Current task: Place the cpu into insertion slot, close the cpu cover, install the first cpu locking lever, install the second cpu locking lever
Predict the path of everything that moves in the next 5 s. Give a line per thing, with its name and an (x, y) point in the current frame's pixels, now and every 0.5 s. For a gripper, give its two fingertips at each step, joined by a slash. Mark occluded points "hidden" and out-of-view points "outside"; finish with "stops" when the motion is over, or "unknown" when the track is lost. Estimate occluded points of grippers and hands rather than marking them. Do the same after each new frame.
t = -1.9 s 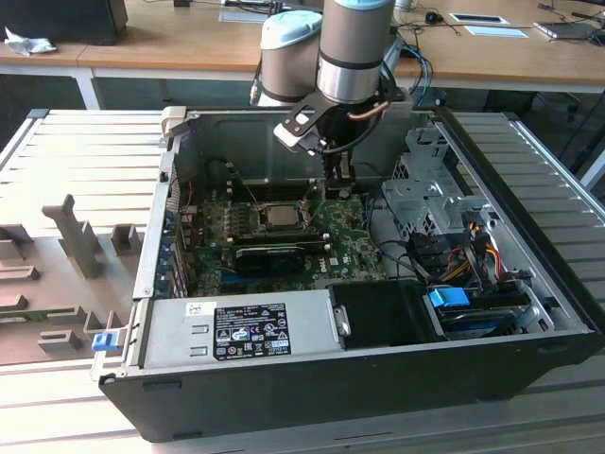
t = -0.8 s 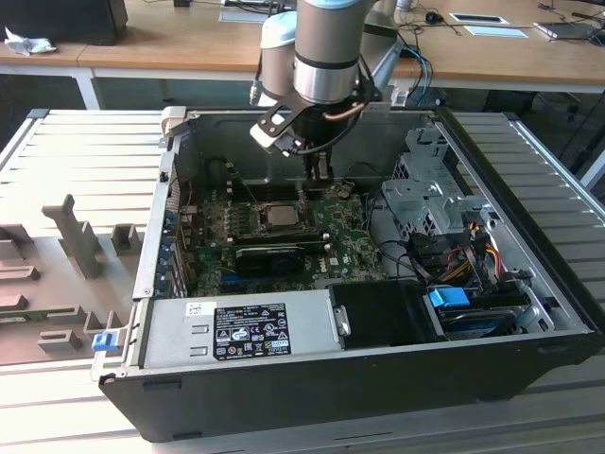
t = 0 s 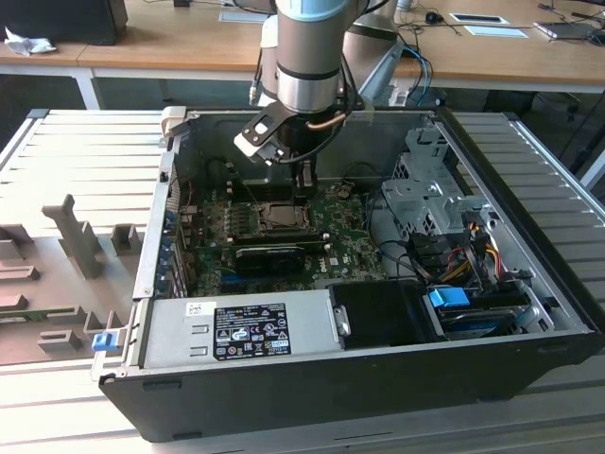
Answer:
gripper: (302, 212)/(302, 212) (292, 213)/(292, 213) (287, 213)/(287, 213) (286, 212)/(286, 212) (287, 205)/(286, 204) (287, 200)/(287, 200) (287, 193)/(287, 193) (287, 182)/(287, 181) (288, 173)/(287, 173) (288, 164)/(288, 164) (288, 163)/(288, 162)

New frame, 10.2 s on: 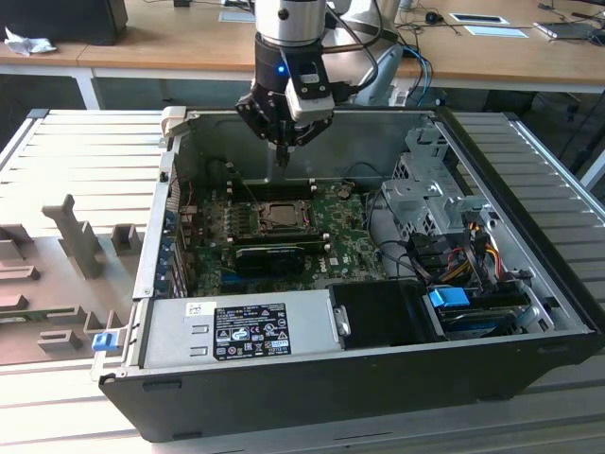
gripper: (284, 173)/(284, 173) (284, 173)/(284, 173) (284, 173)/(283, 173) (284, 173)/(283, 173) (283, 173)/(283, 173) (283, 174)/(283, 174) (279, 175)/(278, 175) (276, 176)/(276, 176) (273, 179)/(273, 179) stops

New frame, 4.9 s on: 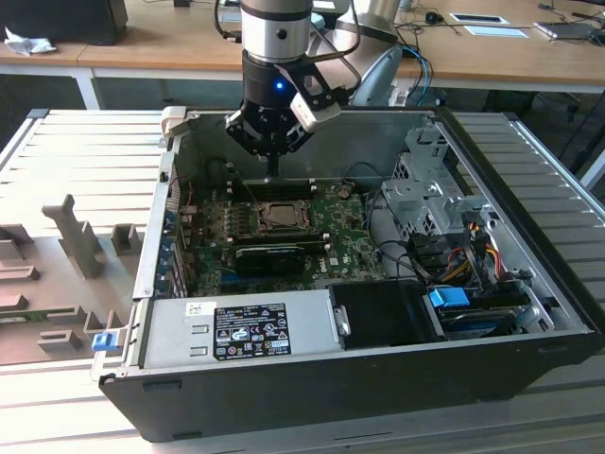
gripper: (274, 183)/(273, 183) (270, 184)/(270, 185) (266, 186)/(265, 186) (263, 191)/(263, 191) (255, 189)/(254, 190) (251, 193)/(250, 193) (250, 194)/(249, 194) (240, 197)/(239, 197) (234, 198)/(233, 198) stops

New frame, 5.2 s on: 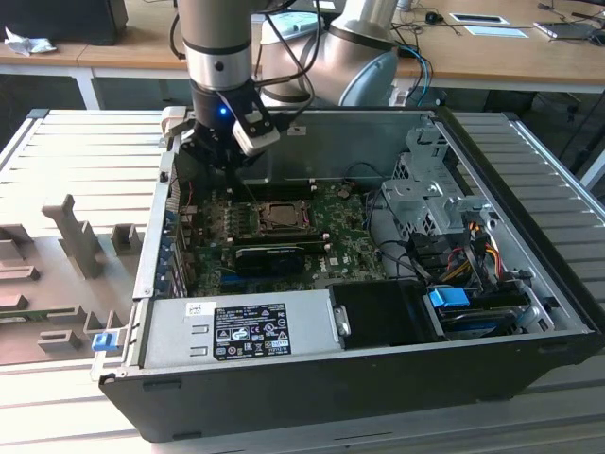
metal cpu locking lever: (247, 188) (256, 190) (266, 192) (275, 194) stops
gripper: (232, 194)/(232, 194) (231, 191)/(231, 191) (232, 189)/(232, 189) (237, 189)/(236, 189) (241, 189)/(240, 189) (246, 189)/(246, 189) (251, 187)/(251, 187) (252, 188)/(252, 188) (252, 192)/(252, 192) (253, 196)/(252, 196) (255, 199)/(255, 199)

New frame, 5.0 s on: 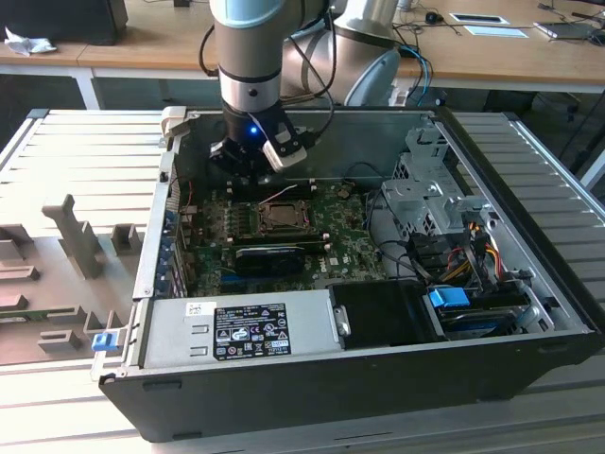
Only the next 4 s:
gripper: (255, 199)/(255, 199) (260, 199)/(260, 199) (261, 199)/(260, 199) (262, 200)/(262, 200) (266, 200)/(266, 200) (271, 199)/(270, 199) (273, 199)/(273, 199) stops

